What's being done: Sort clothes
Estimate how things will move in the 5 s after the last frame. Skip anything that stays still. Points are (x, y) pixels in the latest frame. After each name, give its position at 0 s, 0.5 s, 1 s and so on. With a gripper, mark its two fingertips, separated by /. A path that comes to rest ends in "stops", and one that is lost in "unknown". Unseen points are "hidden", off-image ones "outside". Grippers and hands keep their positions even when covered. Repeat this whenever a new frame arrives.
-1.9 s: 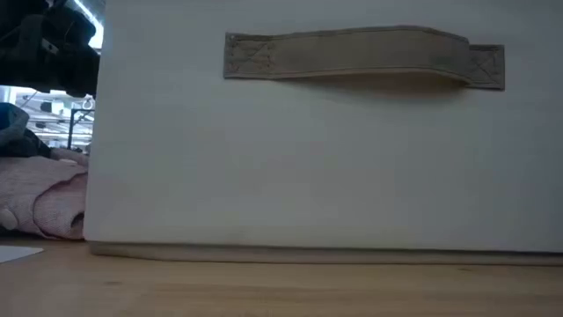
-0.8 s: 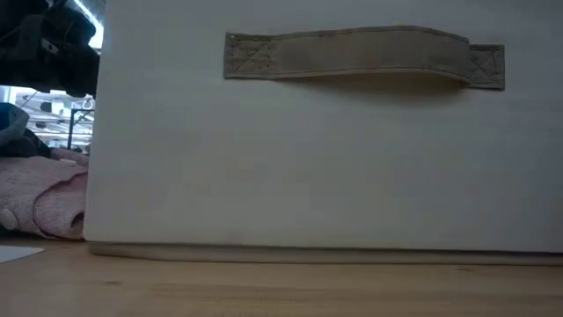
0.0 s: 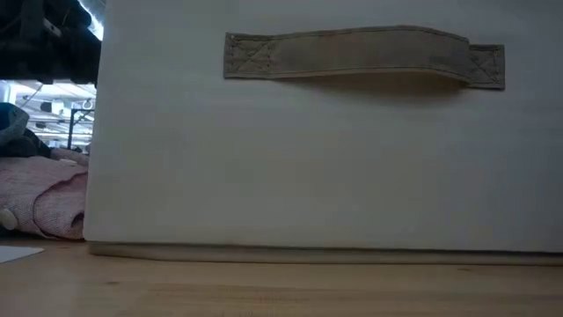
dark sock: (37, 149) (37, 149) (37, 149) (37, 149) (37, 149) (37, 149) (34, 151) (50, 131) (70, 107) hidden hidden
black gripper: outside outside (99, 32)/(110, 26) (90, 80)/(103, 70) (67, 118)/(81, 110) (35, 150)/(48, 146) (25, 160)/(31, 158) (54, 123)/(60, 122) (91, 77)/(97, 77) outside outside

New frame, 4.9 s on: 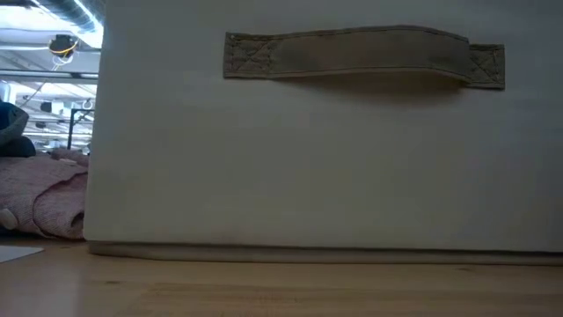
black gripper: outside outside outside outside outside (90, 85)/(106, 79) (93, 98)/(113, 94) (88, 125)/(110, 123) (76, 165)/(98, 163) (78, 167)/(87, 167) (75, 166)/(84, 166)

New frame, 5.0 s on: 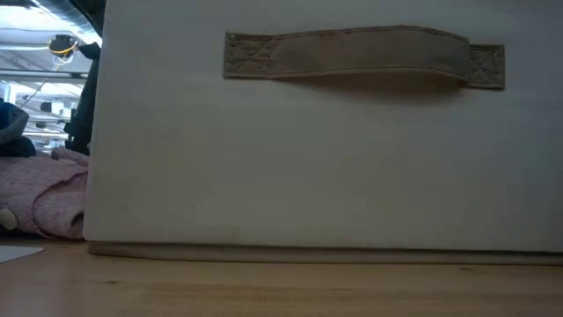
black gripper: (75, 166)/(84, 166) (99, 119)/(106, 119) outside outside outside outside outside outside outside outside outside

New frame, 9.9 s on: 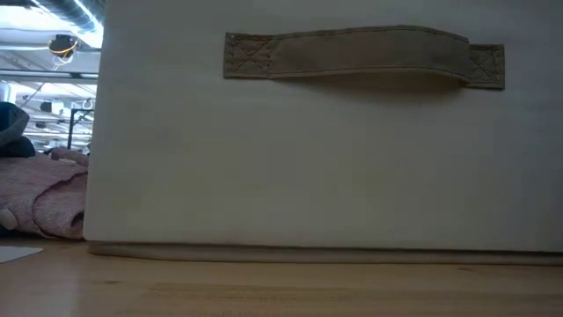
black gripper: outside (78, 44)/(84, 45) (2, 90)/(14, 93) outside outside outside (7, 164)/(25, 164) (12, 168)/(22, 168) (15, 133)/(22, 131) outside outside

